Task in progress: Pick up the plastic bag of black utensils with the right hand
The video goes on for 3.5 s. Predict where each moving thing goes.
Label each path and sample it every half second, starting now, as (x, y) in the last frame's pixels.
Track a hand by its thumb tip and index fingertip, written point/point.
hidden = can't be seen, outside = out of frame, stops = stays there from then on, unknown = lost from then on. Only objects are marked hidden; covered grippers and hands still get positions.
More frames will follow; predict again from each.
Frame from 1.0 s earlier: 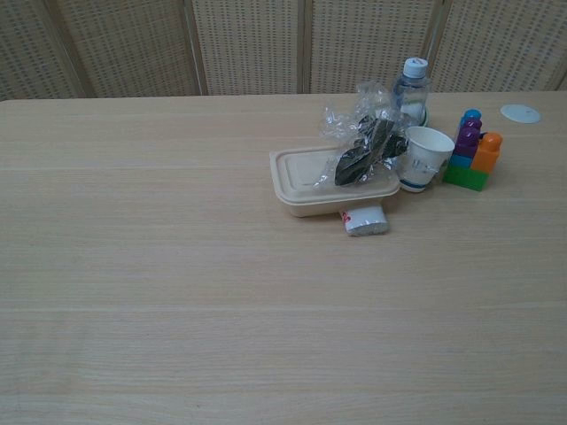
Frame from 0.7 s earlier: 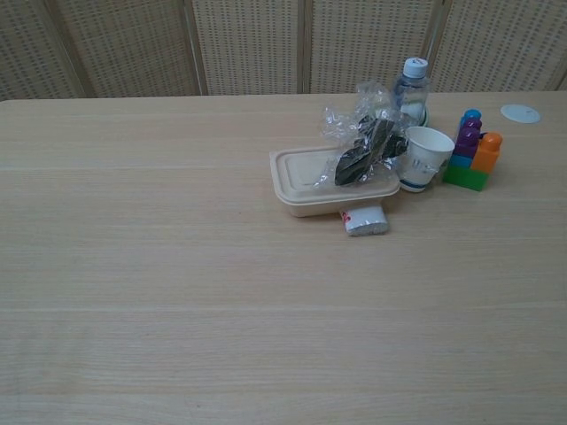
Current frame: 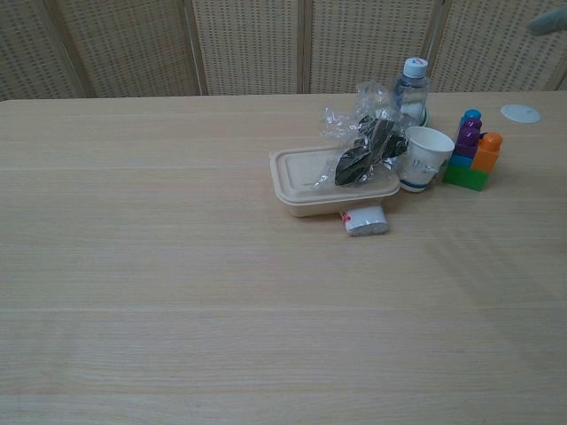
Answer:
clear plastic bag of black utensils: (369, 142) (369, 142) (369, 142) (369, 142) (378, 152) (403, 149) (418, 78) (416, 5)
five-fingered robot hand: (565, 151)/(529, 29) (464, 168)/(402, 57) (395, 184)/(324, 100) (370, 190)/(302, 117) (371, 194)/(329, 146) (383, 183)/(377, 158) (393, 109)/(385, 83) (378, 24)/(374, 2)

